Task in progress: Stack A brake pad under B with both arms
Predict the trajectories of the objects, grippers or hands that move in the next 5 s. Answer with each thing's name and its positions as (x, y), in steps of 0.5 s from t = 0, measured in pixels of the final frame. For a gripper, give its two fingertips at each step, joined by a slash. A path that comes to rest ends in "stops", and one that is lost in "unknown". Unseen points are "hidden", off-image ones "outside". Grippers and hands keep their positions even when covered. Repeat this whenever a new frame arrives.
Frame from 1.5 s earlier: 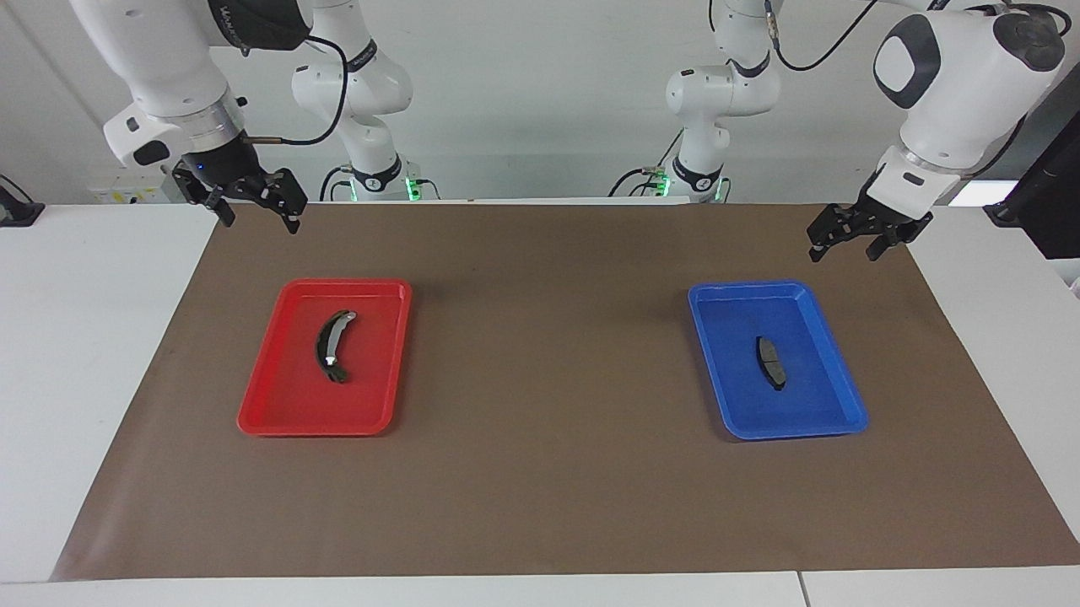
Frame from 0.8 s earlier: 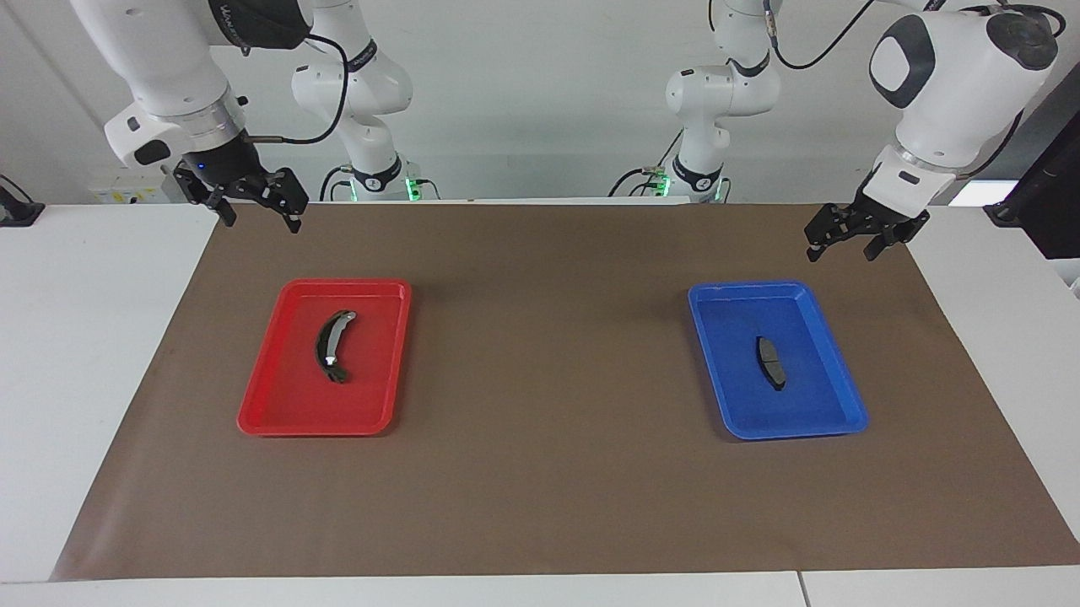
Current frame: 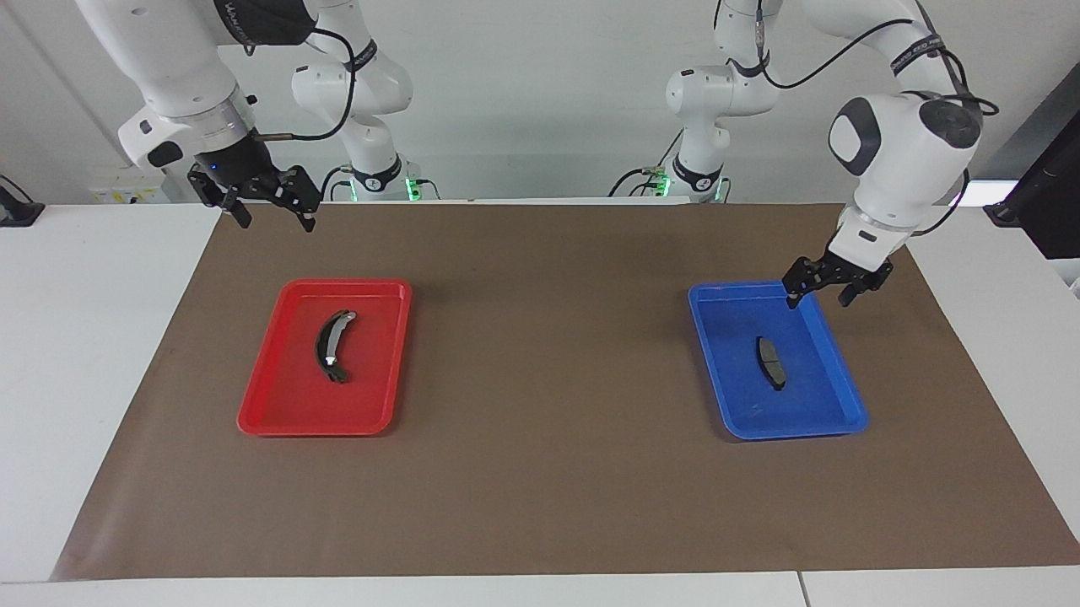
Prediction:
small dark brake pad: (771, 363) (771, 363) (771, 363) (773, 363) (789, 350) (707, 348) (583, 351) (531, 358) stops
curved black and grey brake shoe: (334, 346) (334, 346) (334, 346) (334, 346) (334, 346) (334, 346) (334, 345) (337, 342) (374, 338) (422, 353) (466, 357)
robot's left gripper: (797, 303)/(846, 300) (777, 354)/(820, 351) (757, 365)/(798, 362) (763, 362)/(786, 361) (782, 347)/(801, 346) (690, 343)/(710, 343) (563, 348)/(583, 348) (520, 356)/(541, 357) (518, 359)/(563, 361) (564, 371)/(611, 368) (662, 345)/(714, 344)
robot's right gripper: (247, 223)/(307, 227) (246, 242)/(304, 244) (284, 315)/(334, 314) (302, 344)/(349, 340) (307, 349)/(353, 343) (309, 349)/(352, 344) (320, 351)/(346, 346) (320, 347)/(342, 345) (358, 341)/(381, 340) (407, 352)/(430, 354) (450, 352)/(471, 356)

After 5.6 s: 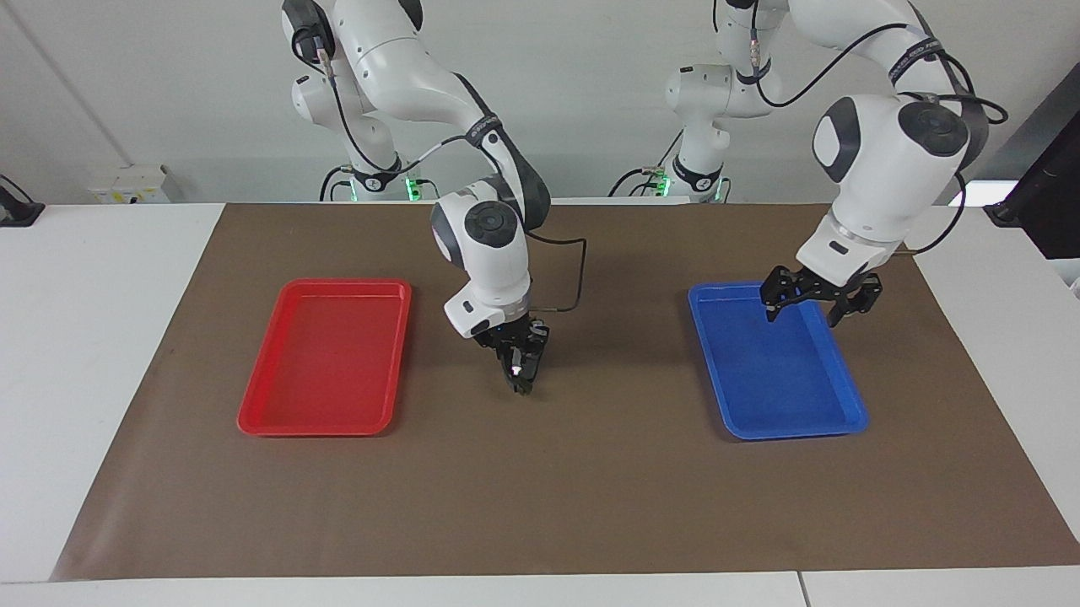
robot's left gripper: (777, 316)/(834, 320) (821, 267)/(879, 270) (823, 256)/(881, 259) (832, 248)/(888, 249) (839, 238)/(894, 238) stops
robot's right gripper: (501, 358)/(522, 362) (502, 363)/(522, 367) (504, 363)/(524, 366) (505, 365)/(526, 368) (498, 362)/(536, 367) (438, 352)/(488, 361) (322, 304)/(377, 312) (233, 234)/(291, 241) (223, 218)/(284, 225) stops

